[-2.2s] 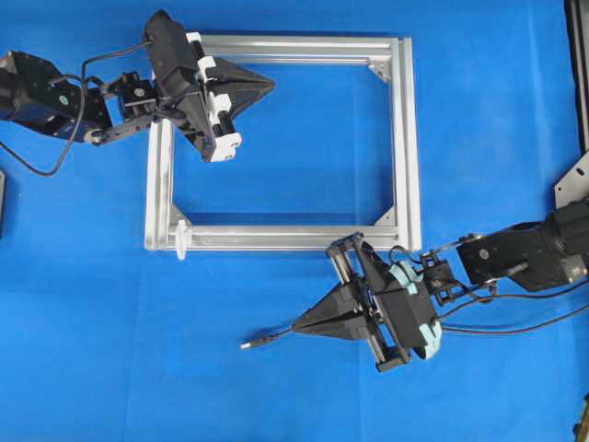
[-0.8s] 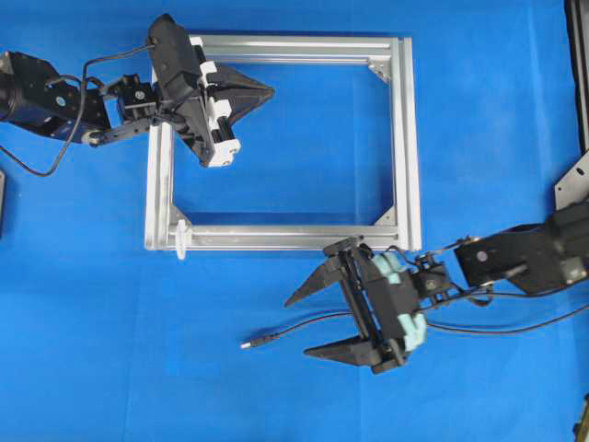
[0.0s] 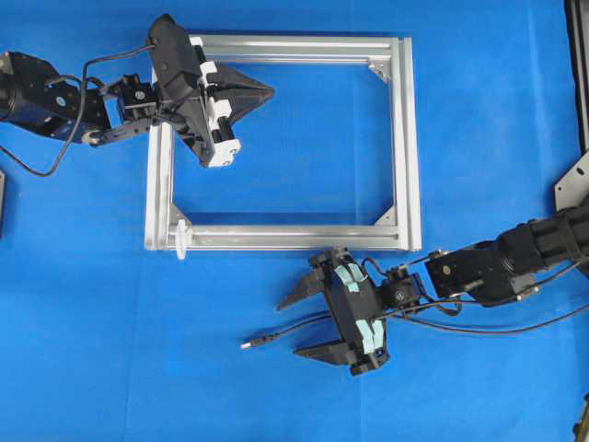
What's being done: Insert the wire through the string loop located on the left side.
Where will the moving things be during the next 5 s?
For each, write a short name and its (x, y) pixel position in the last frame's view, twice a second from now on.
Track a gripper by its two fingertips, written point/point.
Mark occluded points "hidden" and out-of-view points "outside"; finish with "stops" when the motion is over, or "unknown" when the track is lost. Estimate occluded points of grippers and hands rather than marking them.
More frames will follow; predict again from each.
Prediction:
black wire with plug: (416, 324) (415, 322) (415, 321) (416, 321) (416, 320) (416, 320) (415, 302) (413, 279) (411, 262) (398, 267) (387, 273)
robot's right gripper: (294, 361)/(280, 311) (286, 336)/(286, 335) (289, 337)/(289, 336) (294, 335)/(294, 334) (294, 335)/(293, 334) (294, 335)/(294, 334) (291, 318)/(291, 317) (283, 262)/(283, 261) (283, 237)/(283, 236) (254, 239)/(254, 238) (226, 241)/(226, 240)

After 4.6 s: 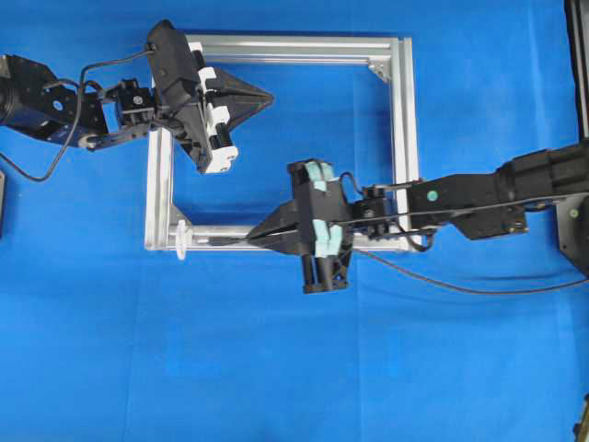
black wire with plug: (396, 268) (385, 274) (383, 275) (383, 275) (381, 275) (379, 274) (376, 274) (369, 277) (364, 280) stops
robot's left gripper: (270, 100)/(272, 103) (270, 100)/(271, 104) (266, 101)/(268, 105) (267, 101)/(268, 105) (267, 101)/(268, 104) (267, 101)/(268, 105) (266, 101)/(268, 105) (267, 103)/(268, 107) (261, 106)/(262, 110) (189, 123)/(190, 127) (138, 132)/(139, 137)
robot's right gripper: (248, 240)/(248, 239) (226, 241)/(226, 240) (228, 241)/(228, 240) (229, 241)/(229, 240) (229, 241)/(229, 240) (229, 242)/(229, 241) (222, 241)/(222, 240) (191, 244)/(191, 243) stops

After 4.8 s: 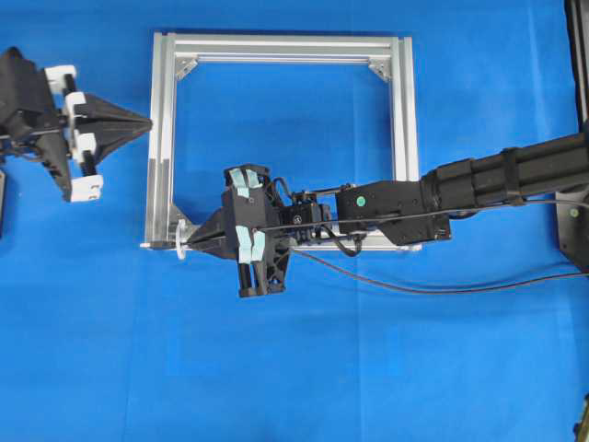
black wire with plug: (364, 279) (364, 279) (364, 279) (364, 279) (364, 279) (364, 279) (364, 279) (364, 279) (364, 279) (363, 281) (355, 286)
robot's left gripper: (144, 125)/(145, 129) (141, 193)/(141, 197) (142, 236)/(141, 240) (147, 215)/(134, 272) (157, 219)/(144, 281) (169, 224)/(158, 284) (168, 227)/(158, 282) (168, 227)/(158, 282) (166, 239)/(161, 269) (164, 247)/(163, 255) (153, 246)/(151, 255)
robot's right gripper: (189, 243)/(189, 242) (189, 243)/(189, 242) (189, 243)/(189, 242) (189, 242)/(189, 241) (189, 242)/(189, 241) (189, 242)/(189, 241) (189, 242)/(189, 241) (189, 242)/(189, 241) (189, 242)/(189, 241) (189, 244)/(189, 243) (189, 273)/(189, 213)

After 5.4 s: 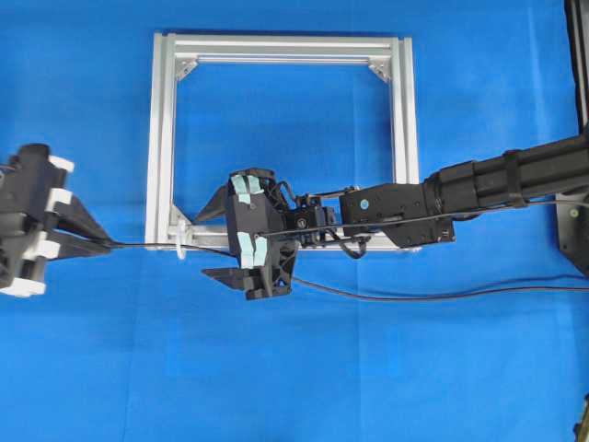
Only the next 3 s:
black wire with plug: (339, 292) (317, 289) (319, 291) (329, 287) stops
robot's left gripper: (106, 241)/(103, 250) (62, 235)/(60, 244) (66, 235)/(63, 248) (69, 219)/(59, 264) (71, 213)/(56, 262) (70, 197)/(53, 248) (71, 193)/(55, 244)
robot's right gripper: (195, 276)/(195, 217) (196, 276)/(196, 218) (196, 277)/(196, 218) (195, 276)/(195, 217) (190, 267)/(190, 201) (191, 255)/(190, 181) (191, 255)/(190, 182)

